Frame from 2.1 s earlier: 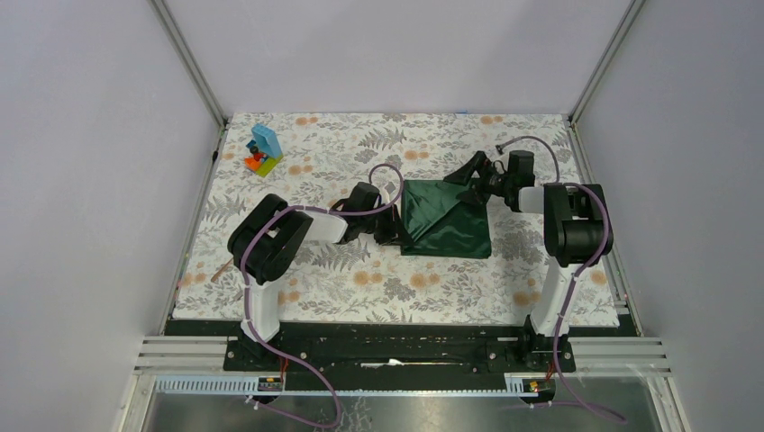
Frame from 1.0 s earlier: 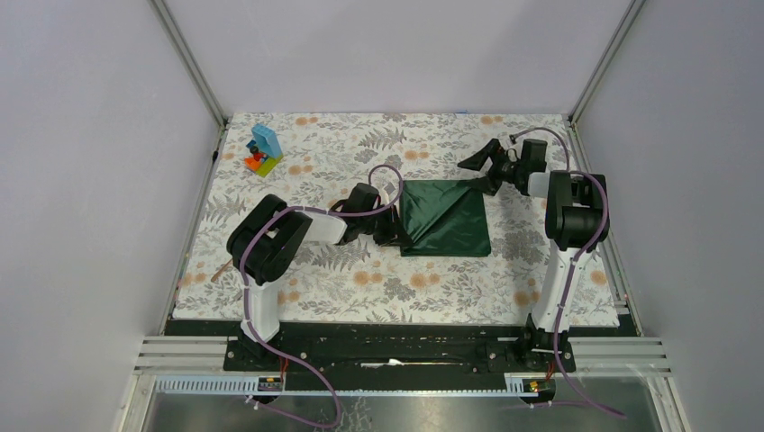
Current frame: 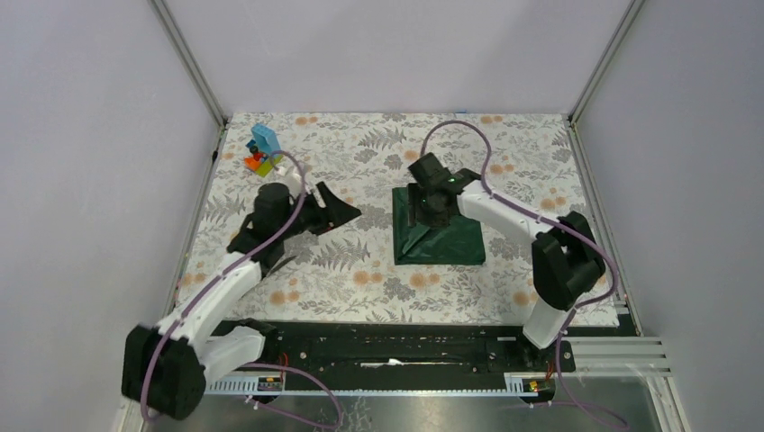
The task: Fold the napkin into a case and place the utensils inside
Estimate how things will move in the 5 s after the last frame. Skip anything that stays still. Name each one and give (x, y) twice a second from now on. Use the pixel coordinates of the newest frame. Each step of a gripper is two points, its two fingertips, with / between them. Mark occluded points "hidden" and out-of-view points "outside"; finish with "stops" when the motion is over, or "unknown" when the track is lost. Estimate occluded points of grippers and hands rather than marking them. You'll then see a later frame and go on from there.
dark green napkin: (438, 226) (438, 226) (438, 226) (438, 227) (437, 230) (436, 233) (433, 236) (430, 237) (422, 239) (357, 246) (309, 239)
robot's left gripper: (349, 218)/(362, 212) (329, 237)/(346, 231) (331, 241)/(347, 235) (332, 241)/(347, 235) (330, 241)/(347, 234) (345, 254)/(358, 234) (376, 236)/(384, 220) (379, 219)/(382, 211) (378, 217)/(379, 216) (331, 194)/(331, 194) (352, 197)/(352, 197)
robot's right gripper: (412, 225)/(431, 225) (394, 244)/(404, 242) (389, 249)/(400, 247) (393, 252)/(402, 250) (401, 250)/(401, 250) (402, 262)/(402, 262) (399, 266)/(399, 266) (397, 265)/(397, 265) (398, 267)/(398, 267) (334, 268)/(334, 268) (356, 263)/(356, 263)

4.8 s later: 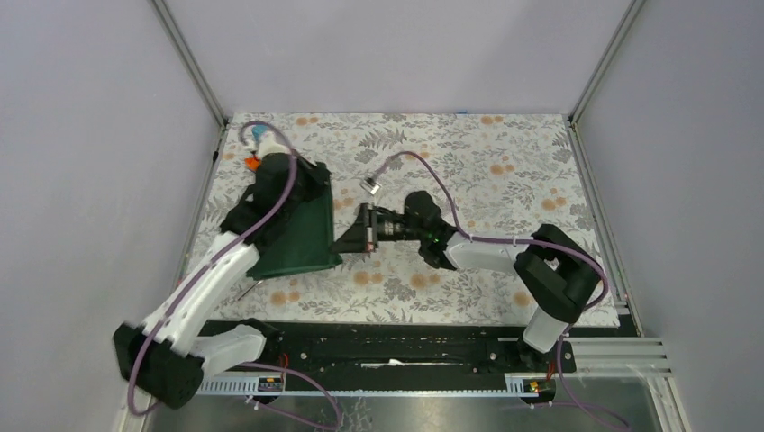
dark green napkin: (296, 233) (337, 252) (363, 254) (370, 245) (371, 243) (377, 245) (388, 247) (398, 246) stops
robot's left gripper: (327, 172)/(327, 172) (385, 220)/(385, 220) (405, 220)/(406, 219) (404, 206)/(418, 202) (349, 202)/(365, 196) (336, 221)/(353, 216) (334, 224)/(351, 219) (327, 222)/(345, 217) (269, 217)/(292, 203) (266, 221)/(290, 207) (268, 224)/(292, 210)
robot's right gripper: (328, 251)/(328, 251) (390, 280)/(390, 280) (402, 281)/(403, 281) (412, 282)/(431, 284) (411, 270)/(424, 271) (413, 273)/(415, 273) (440, 264)/(440, 264) (425, 233)/(453, 220) (376, 295)/(393, 282) (381, 296)/(397, 283) (387, 290)/(389, 288)

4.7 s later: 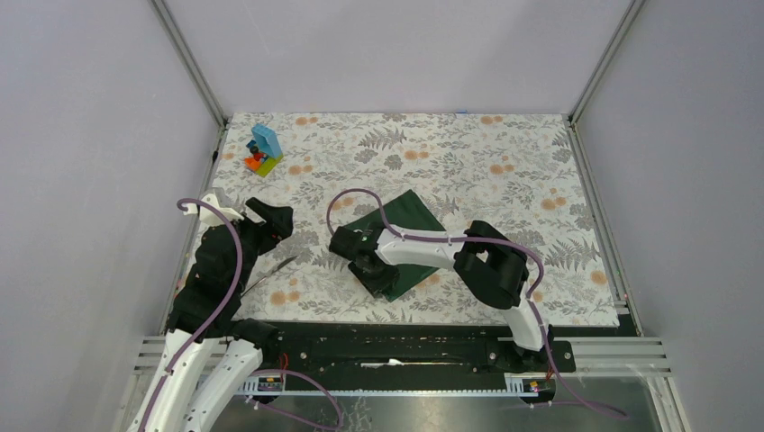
dark green napkin: (398, 245) (398, 245) (400, 244) (404, 241) (405, 239) (405, 241) (411, 240) (419, 238) (427, 240) (422, 243) (418, 245)
robot's left gripper: (265, 222)/(290, 207) (275, 225)/(299, 210) (319, 261)/(338, 238) (342, 253)/(353, 231) (348, 241)/(355, 225) (348, 233)/(350, 230) (368, 209)/(368, 209) (384, 205)/(384, 205) (397, 206)/(397, 206) (373, 213)/(373, 212) (351, 224)/(366, 213)
robot's right gripper: (382, 295)/(391, 287) (389, 288)/(389, 288) (387, 285)/(387, 285) (388, 278)/(388, 278) (387, 273)/(387, 273) (388, 279)/(388, 279) (401, 270)/(401, 270) (410, 266)/(410, 266) (416, 271)/(416, 271) (403, 277)/(403, 277) (399, 281)/(399, 281)

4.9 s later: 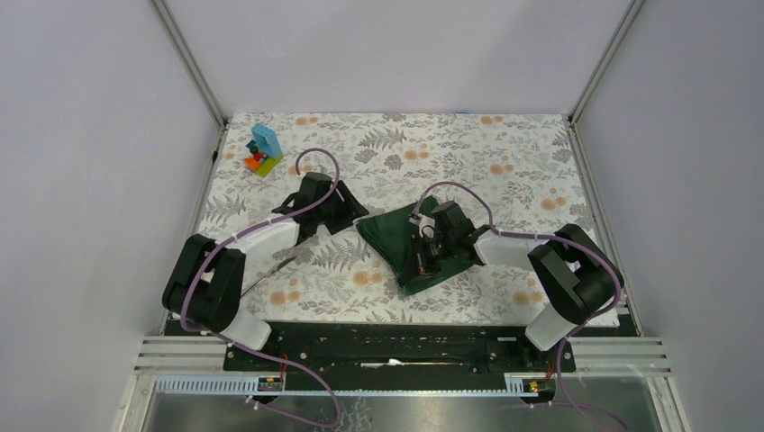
dark green napkin: (418, 245) (418, 245) (418, 245) (410, 249) (399, 257) (406, 260) (393, 257) (383, 256) (383, 258) stops
robot's left gripper: (352, 222)/(367, 211) (355, 227)/(372, 219) (361, 224)/(368, 221) (355, 227)/(355, 227) (358, 217)/(358, 217) (356, 222)/(356, 222) (320, 220)/(320, 220) (340, 221)/(340, 221) (343, 223)/(343, 223) (333, 226)/(333, 226) (318, 217)/(329, 212)
robot's right gripper: (399, 281)/(399, 281) (399, 280)/(399, 280) (399, 280)/(399, 280) (383, 292)/(383, 292) (374, 293)/(374, 293) (390, 289)/(390, 289) (362, 288)/(362, 288) (372, 287)/(372, 287) (380, 291)/(380, 291) (369, 296)/(369, 296) (361, 299)/(361, 299)

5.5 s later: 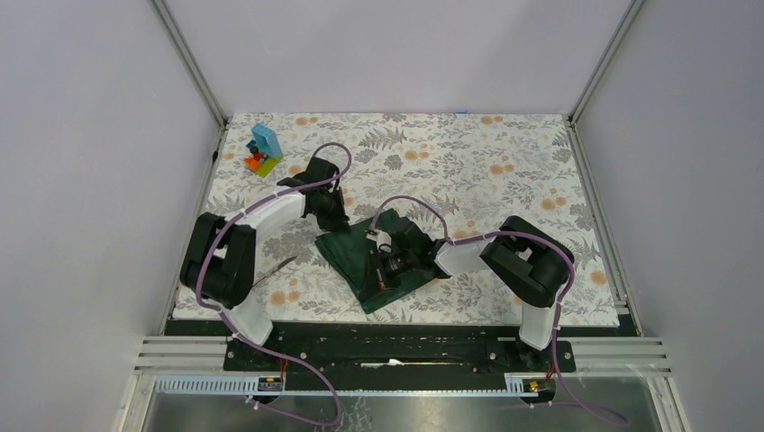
dark green napkin: (377, 259) (377, 259) (377, 259) (377, 259) (377, 259) (377, 259) (380, 260) (387, 260) (392, 259) stops
robot's left gripper: (349, 229)/(349, 229) (346, 234)/(346, 234) (342, 226)/(342, 226) (341, 232)/(341, 232) (310, 221)/(332, 213) (311, 246)/(324, 238) (323, 243)/(325, 242) (340, 225)/(340, 225) (351, 223)/(351, 223) (361, 231)/(361, 231) (366, 227)/(366, 227)
robot's right gripper: (360, 298)/(360, 298) (360, 298)/(360, 298) (360, 298)/(360, 298) (360, 298)/(360, 298) (359, 298)/(359, 298) (359, 297)/(359, 297) (359, 298)/(359, 298) (364, 295)/(364, 295) (374, 295)/(374, 295) (381, 301)/(381, 301) (385, 292)/(397, 289)

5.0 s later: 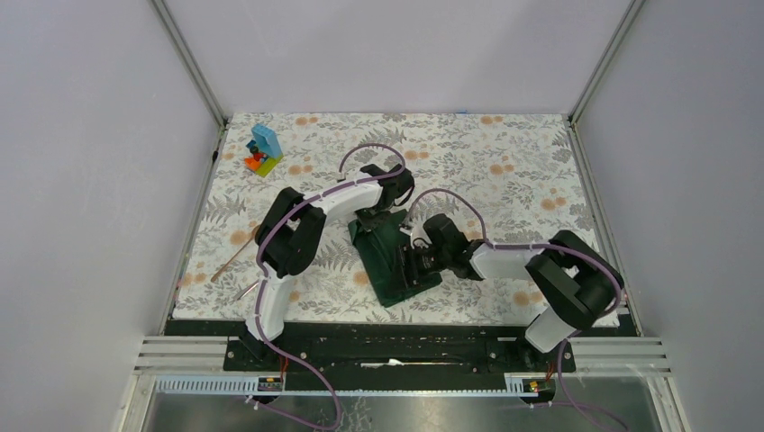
dark green napkin: (395, 258) (395, 258) (395, 255) (395, 254) (398, 250) (400, 249) stops
robot's left gripper: (366, 227)/(366, 227) (367, 227)/(367, 227) (364, 232)/(374, 225) (335, 212)/(359, 197) (340, 234)/(345, 231) (352, 224)/(354, 223) (364, 225)/(366, 224) (367, 221)/(370, 220) (375, 216)/(376, 215) (380, 213)/(381, 212) (381, 211)/(382, 211)
robot's right gripper: (385, 291)/(399, 288) (384, 273)/(397, 270) (389, 262)/(389, 262) (390, 259)/(390, 259) (371, 242)/(388, 237) (371, 224)/(381, 220) (379, 216)/(382, 215) (377, 214)/(387, 213) (390, 231)/(400, 230) (381, 255)/(385, 255) (365, 253)/(373, 254)

